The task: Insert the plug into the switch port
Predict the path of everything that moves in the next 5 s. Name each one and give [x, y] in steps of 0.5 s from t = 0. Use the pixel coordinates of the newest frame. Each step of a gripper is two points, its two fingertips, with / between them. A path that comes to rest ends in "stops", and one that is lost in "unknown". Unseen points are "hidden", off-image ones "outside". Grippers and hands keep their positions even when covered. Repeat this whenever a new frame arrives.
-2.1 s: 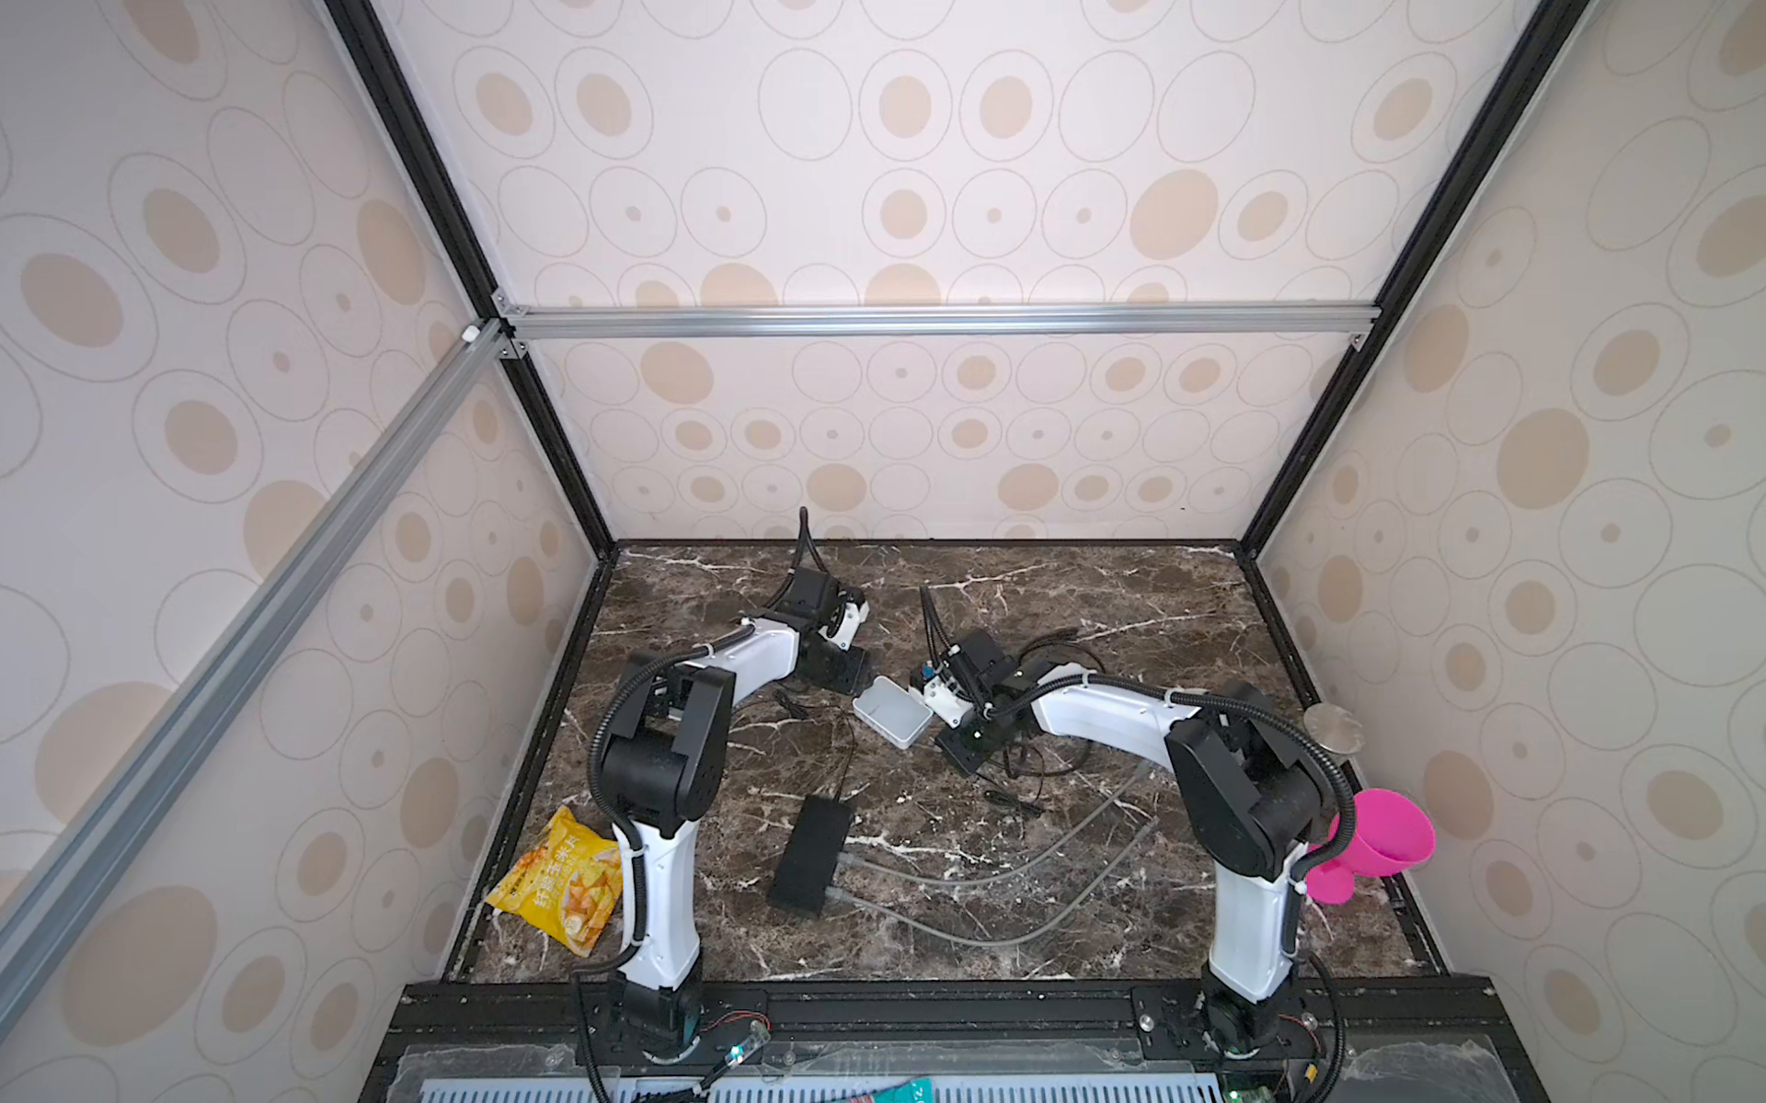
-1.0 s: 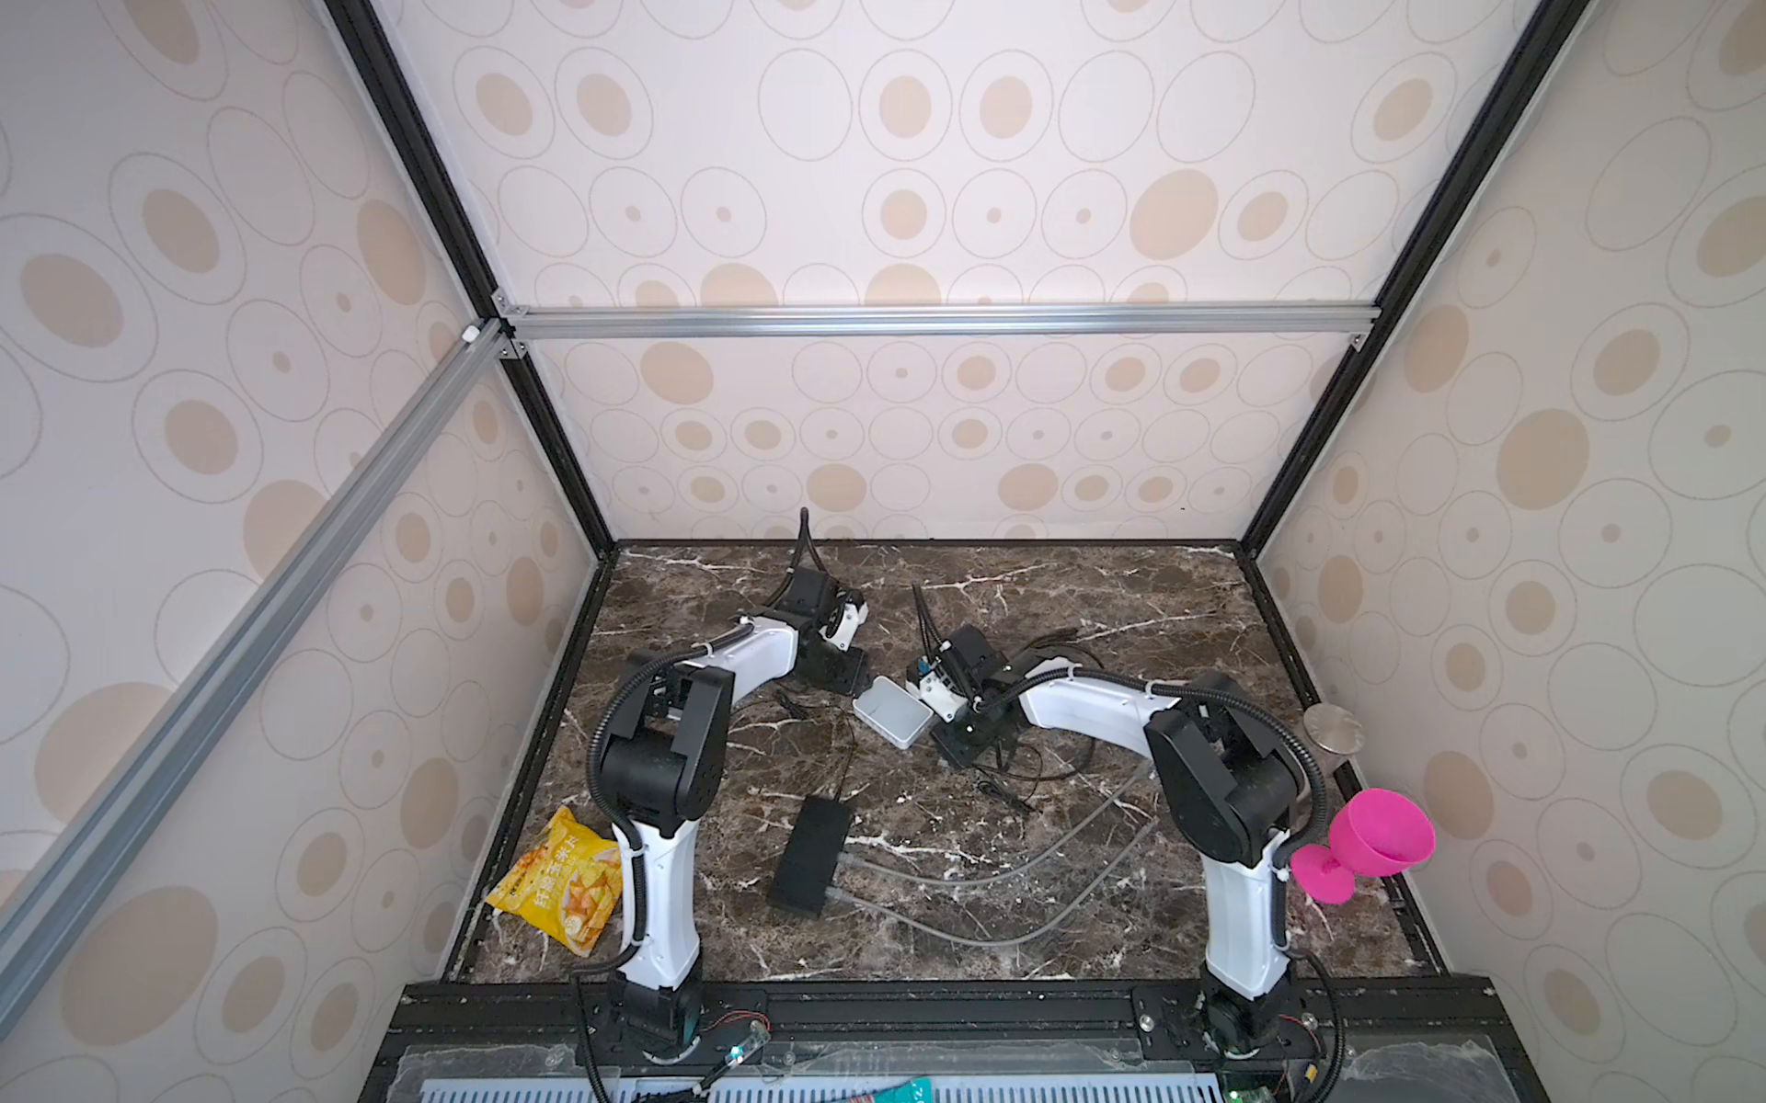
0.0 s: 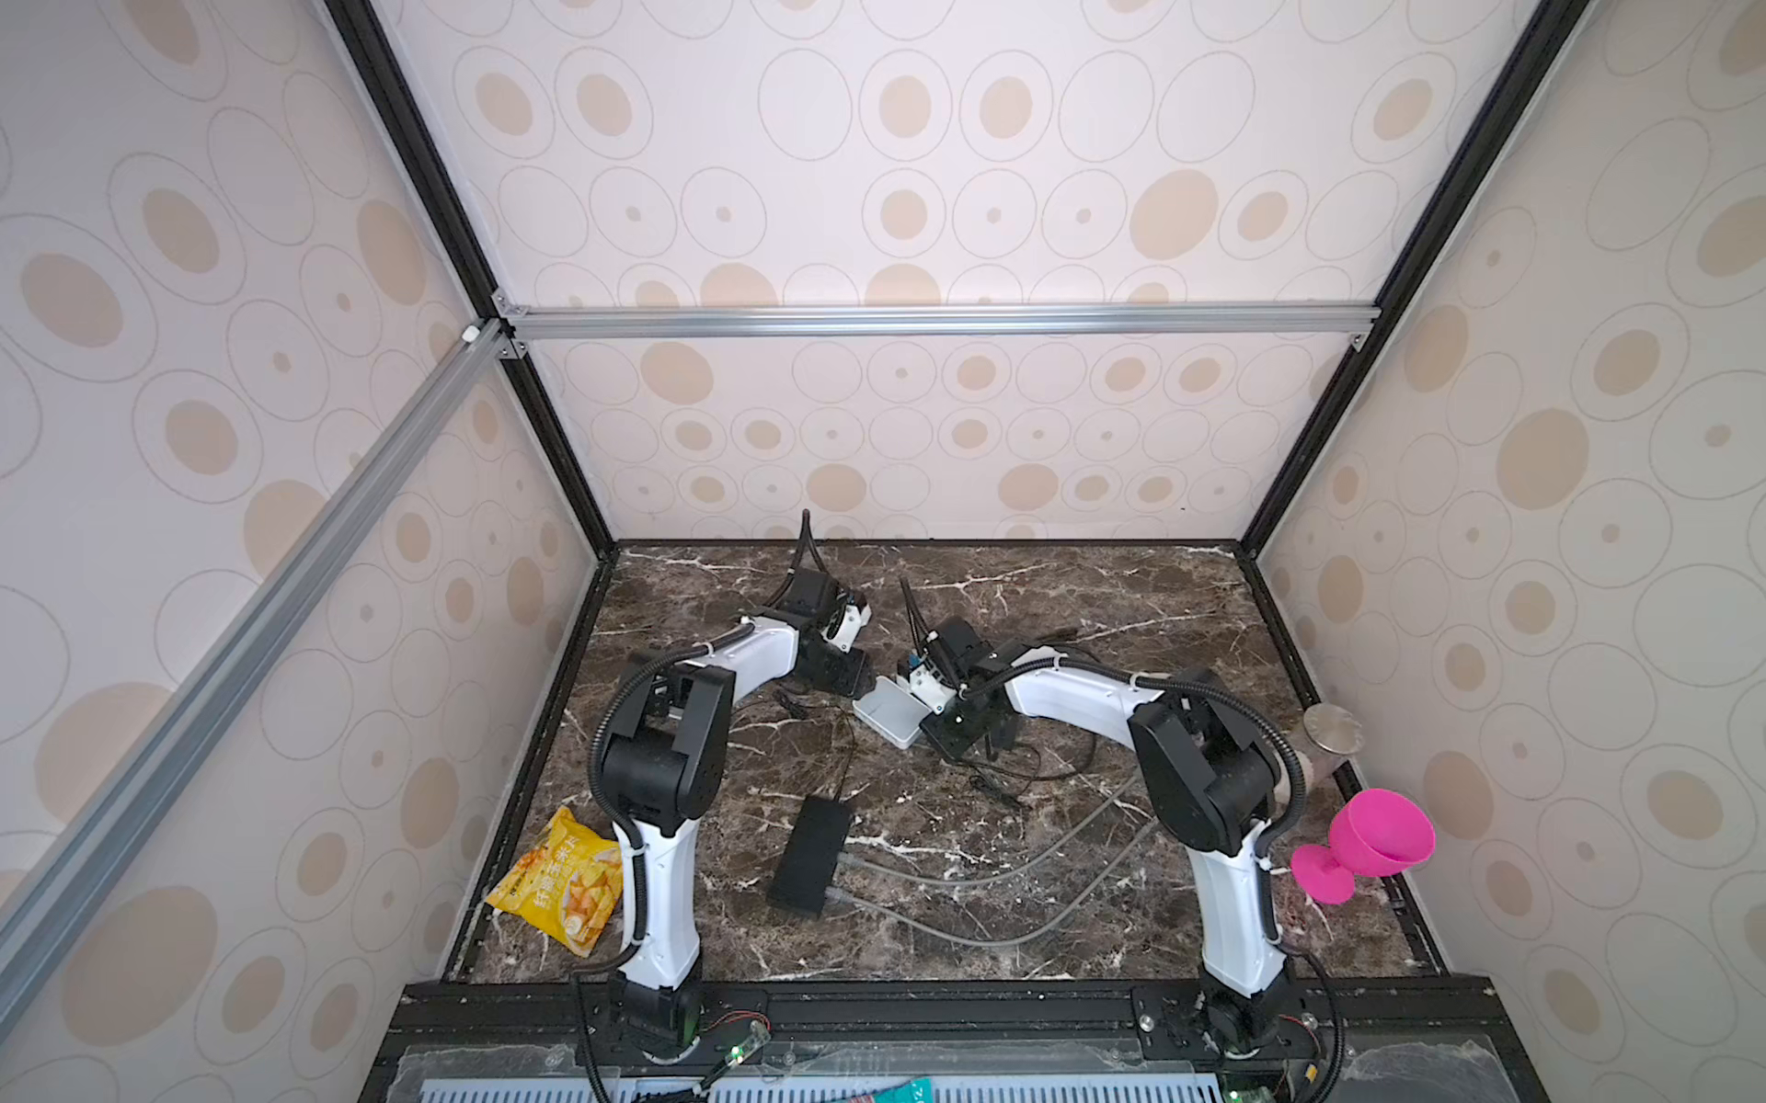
robot's right gripper: [936, 744]/[936, 744] [935, 740]/[935, 740] [926, 728]/[926, 728] [924, 726]/[924, 726] [921, 717]/[921, 717] [917, 714]/[917, 714] [916, 711]/[916, 711] [918, 720]/[926, 713] [971, 739]/[1001, 715] [985, 705]/[1031, 704] [988, 721]/[1018, 728]

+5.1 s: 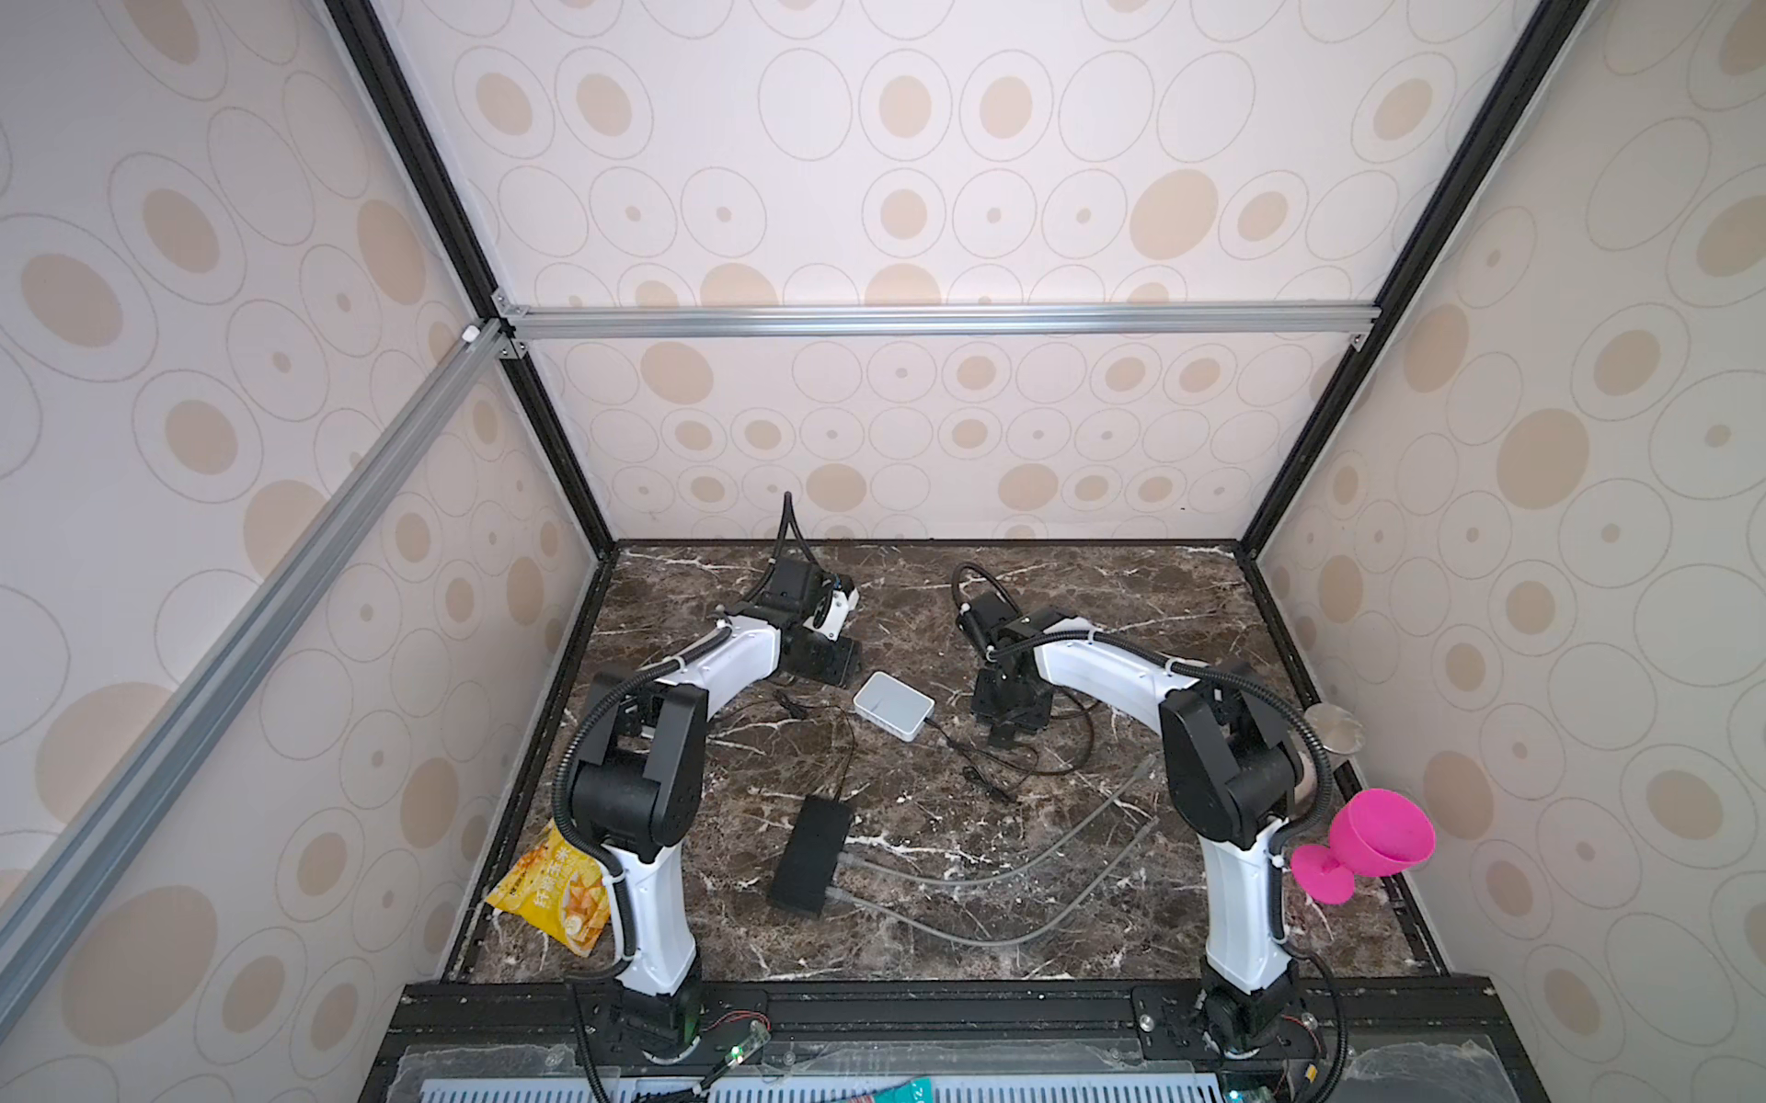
coiled black cable with plug: [1029, 736] [1029, 736] [1033, 724] [1033, 711] [1032, 708] [1042, 706] stops
robot's left gripper: [835, 662]/[863, 667] [834, 662]/[862, 667] [833, 661]/[861, 666] [835, 661]/[862, 666] [830, 638]/[858, 641] [830, 636]/[858, 639] [833, 647]/[866, 653] [872, 665]/[901, 666] [880, 660]/[908, 660] [862, 698]/[891, 697] [874, 701]/[907, 703]
robot's right gripper: [993, 722]/[1015, 727] [997, 725]/[1014, 728] [993, 635]/[1014, 637] [931, 612]/[949, 609] [861, 602]/[877, 601] [820, 597]/[857, 603] [924, 549]/[971, 559] [1005, 725]/[1022, 766] [1005, 714]/[1022, 747] stops

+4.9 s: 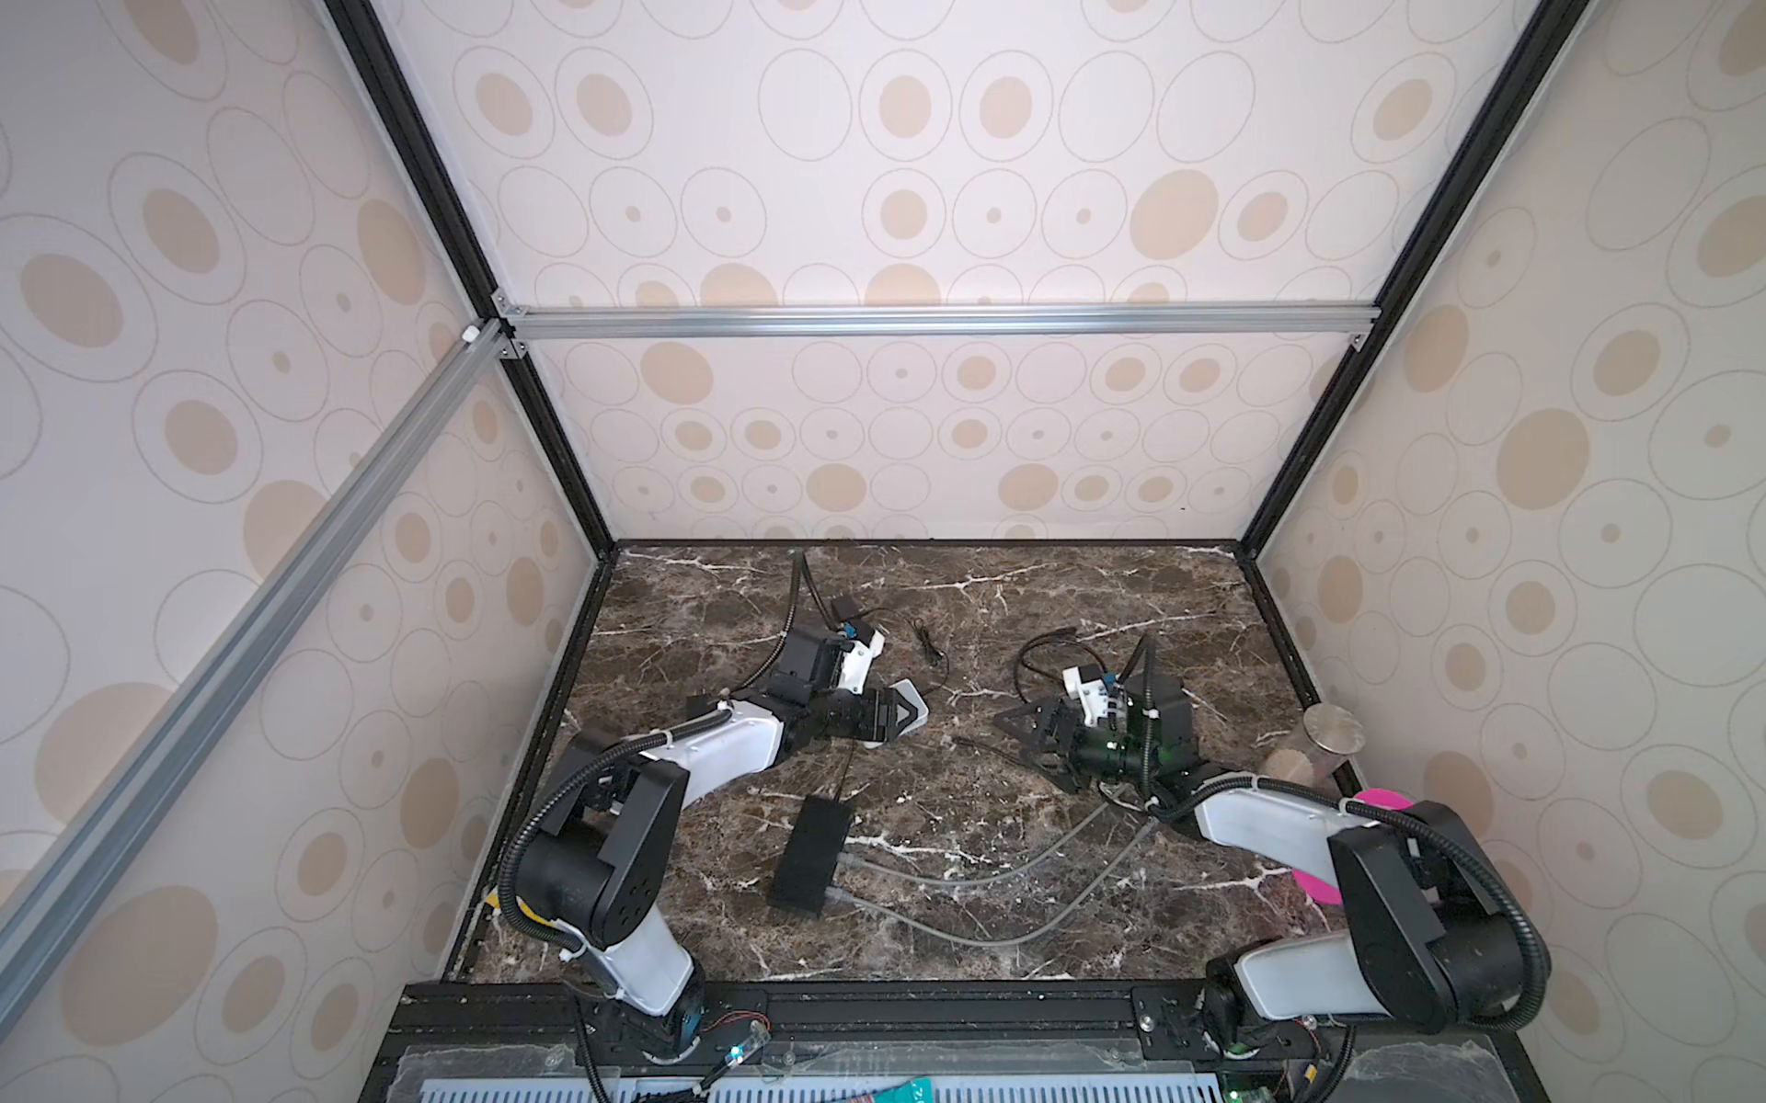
robot's left gripper: [882, 709]/[914, 710] [859, 685]/[896, 687] [869, 711]/[904, 712] [872, 716]/[907, 717] [864, 724]/[900, 723] [880, 737]/[913, 737] [867, 710]/[903, 710] [883, 728]/[917, 727] [887, 739]/[920, 738] [881, 639]/[916, 649] [858, 633]/[895, 651]
robot's right gripper: [997, 722]/[1019, 753] [1002, 719]/[1024, 749] [994, 733]/[1018, 766] [991, 733]/[1014, 765] [985, 733]/[1008, 762] [985, 734]/[1008, 764] [984, 735]/[1007, 765] [982, 737]/[1005, 769] [981, 734]/[1003, 765] [988, 672]/[1009, 674] [1003, 766]/[1025, 754]

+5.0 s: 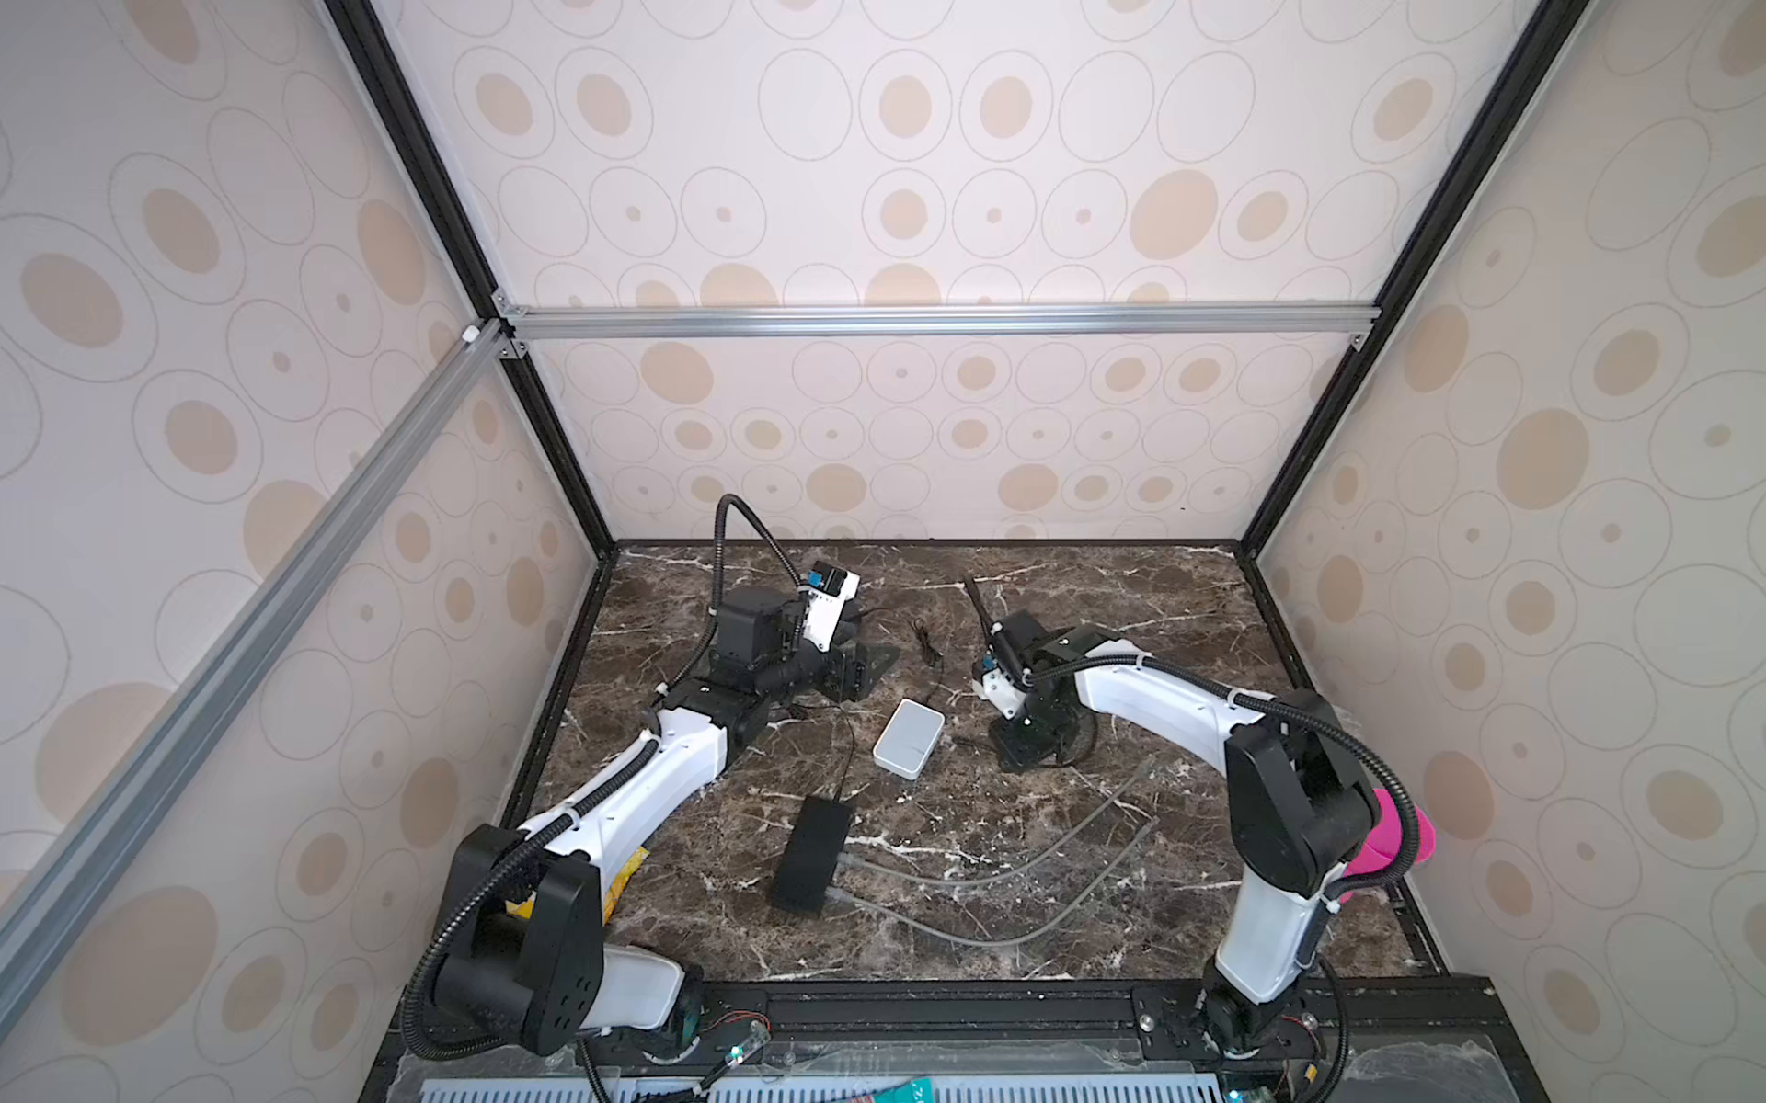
coiled black cable with plug: [1043, 725] [1041, 727] [1037, 731] [1033, 751] [1030, 779] [1027, 808] [1020, 819] [1015, 827] [1013, 825] [1018, 822] [1038, 836]
robot's left gripper: [857, 632]/[895, 650] [855, 622]/[893, 641] [853, 623]/[891, 641] [851, 624]/[889, 641] [860, 633]/[891, 661] [890, 689]/[909, 746] [920, 732]/[930, 790] [923, 741]/[930, 798] [924, 741]/[930, 800] [916, 741]/[919, 793] [944, 744]/[937, 778]
robot's right gripper: [1002, 768]/[1024, 755] [987, 767]/[1004, 753] [974, 750]/[984, 741] [987, 755]/[987, 755] [984, 766]/[984, 765] [974, 781]/[974, 781] [978, 788]/[978, 788] [984, 780]/[984, 780] [976, 767]/[976, 767] [999, 762]/[999, 762] [1008, 800]/[1008, 800]

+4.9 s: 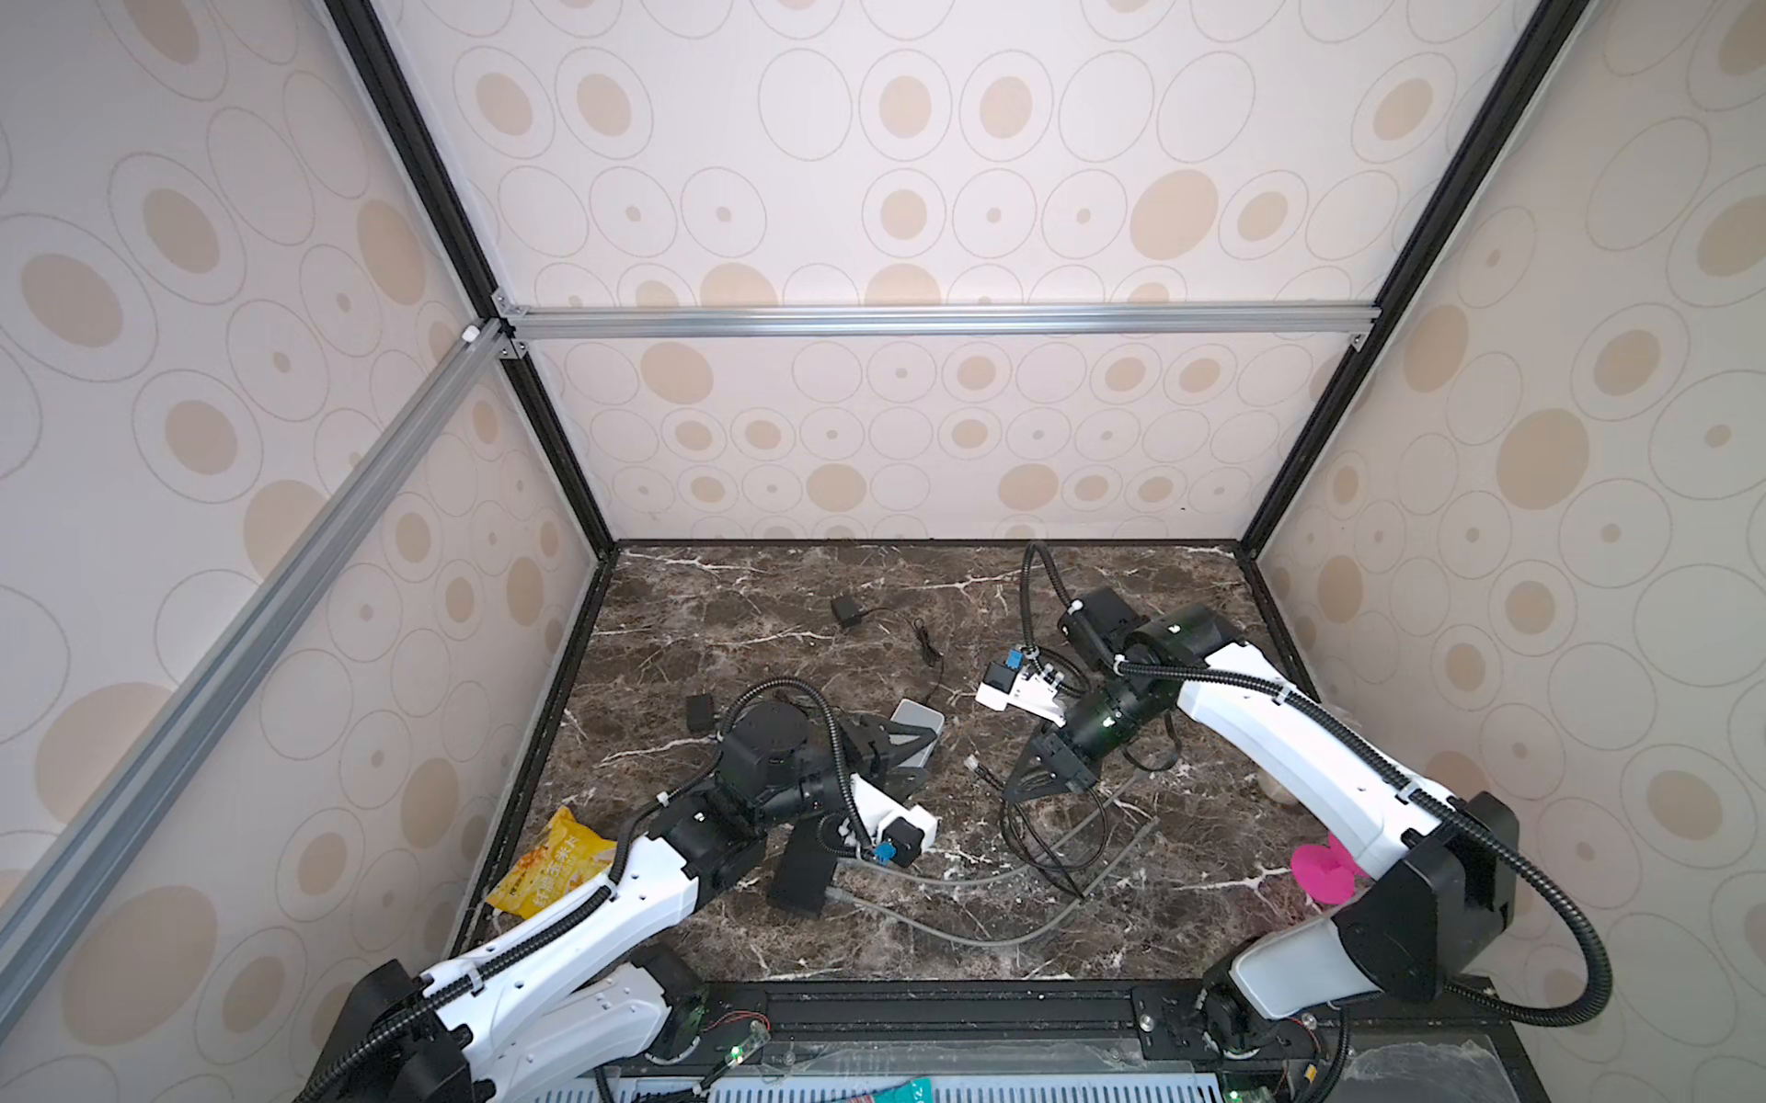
robot's left gripper: [937, 742]/[931, 776] [956, 759]/[948, 785] [957, 771]/[950, 791] [958, 776]/[952, 787] [958, 775]/[952, 787] [956, 778]/[953, 785] [963, 775]/[962, 782] [970, 783]/[971, 790] [963, 794]/[964, 802] stops
robot's right gripper: [1007, 795]/[1007, 795] [1000, 807]/[1000, 807] [984, 807]/[984, 807] [987, 807]/[987, 807] [989, 806]/[989, 806] [988, 808]/[988, 808] [1002, 778]/[1024, 737] [1023, 779]/[1045, 716] [1004, 804]/[1008, 758] [990, 804]/[990, 779] [987, 806]/[987, 793]

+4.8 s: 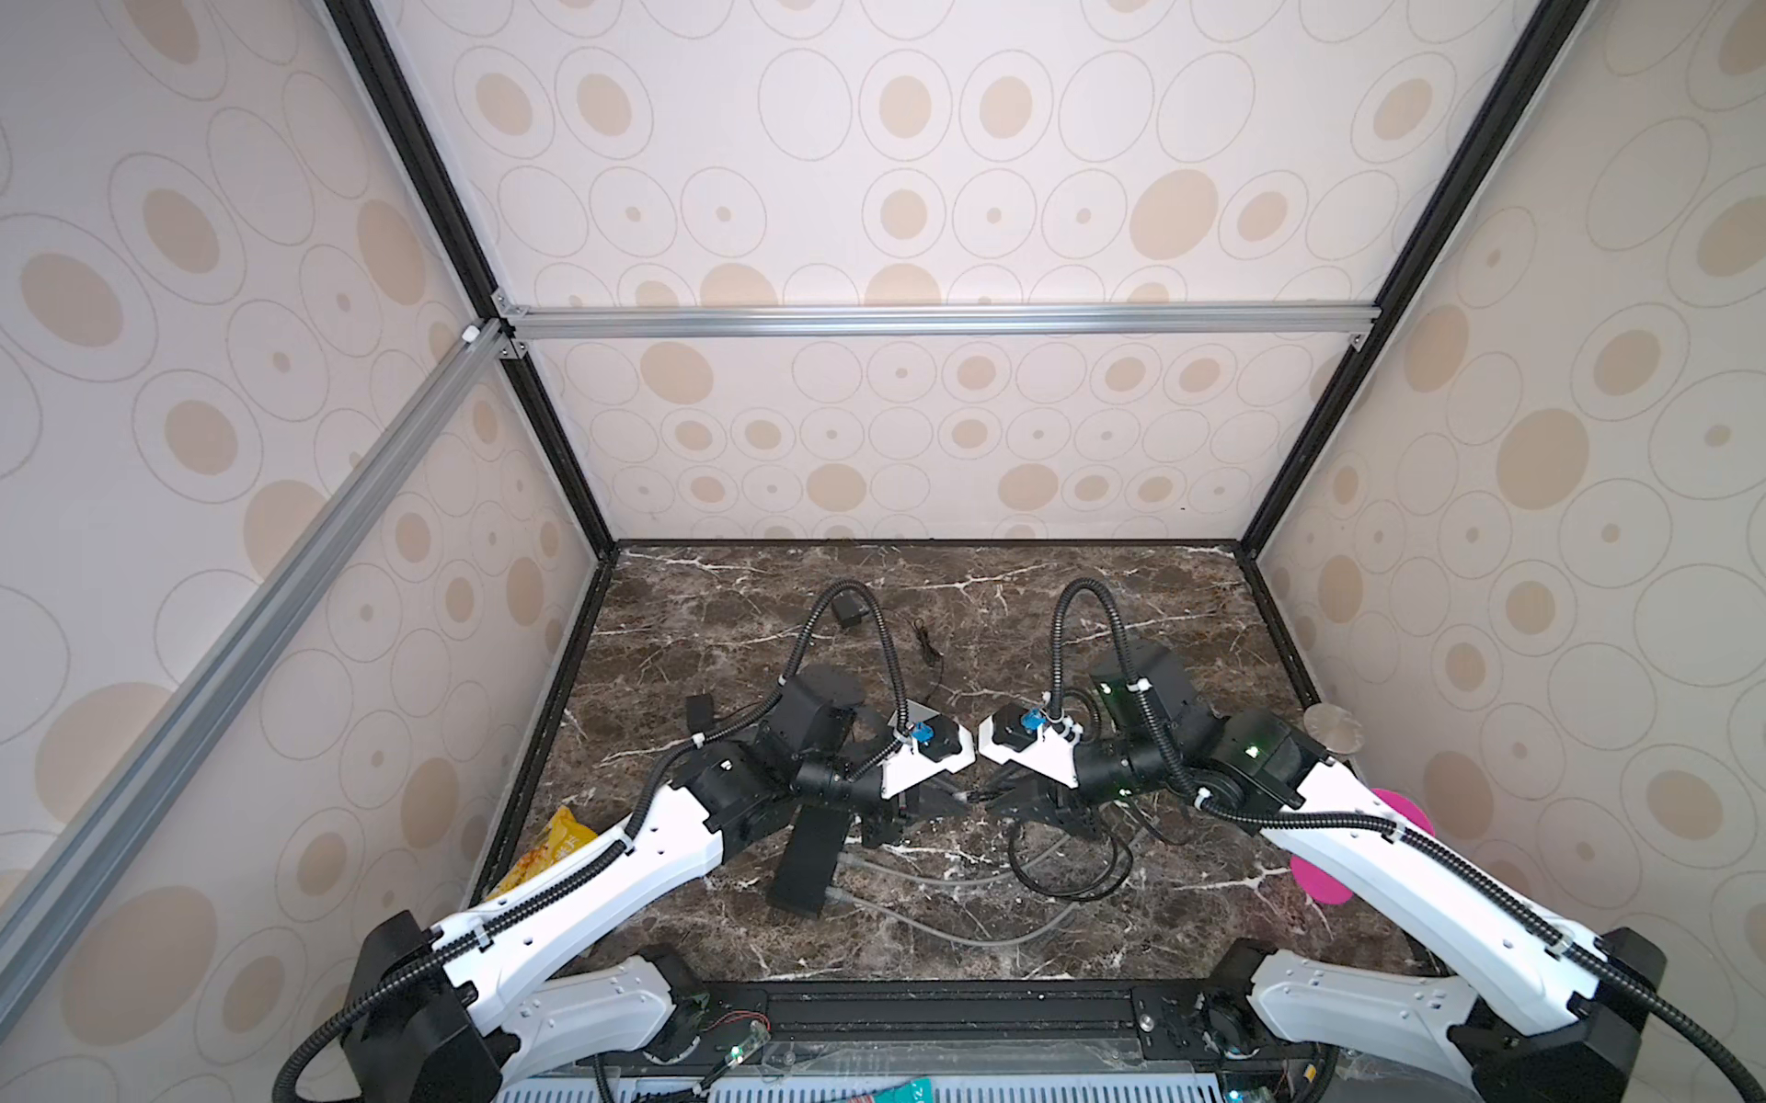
coiled black cable with plug: [1062, 849] [1057, 855] [1054, 855] [1068, 773] [1082, 691] [1095, 609] [1084, 684] [1072, 759] [1050, 787] [1032, 789] [1026, 791]
robot's left gripper: [965, 804]/[966, 812] [963, 807]/[964, 814] [960, 789]/[965, 832] [930, 772]/[938, 813] [872, 702]/[902, 733] [876, 632]/[908, 652] [863, 646]/[893, 661] [869, 697]/[892, 704] [872, 715]/[893, 720] stops
robot's right gripper: [988, 808]/[988, 790] [987, 804]/[987, 797] [987, 800]/[987, 796] [999, 769]/[1000, 765] [1048, 604]/[1050, 602] [1070, 529]/[1073, 527] [1036, 708]/[1038, 706] [992, 763]/[994, 761] [954, 763]/[955, 761] stops

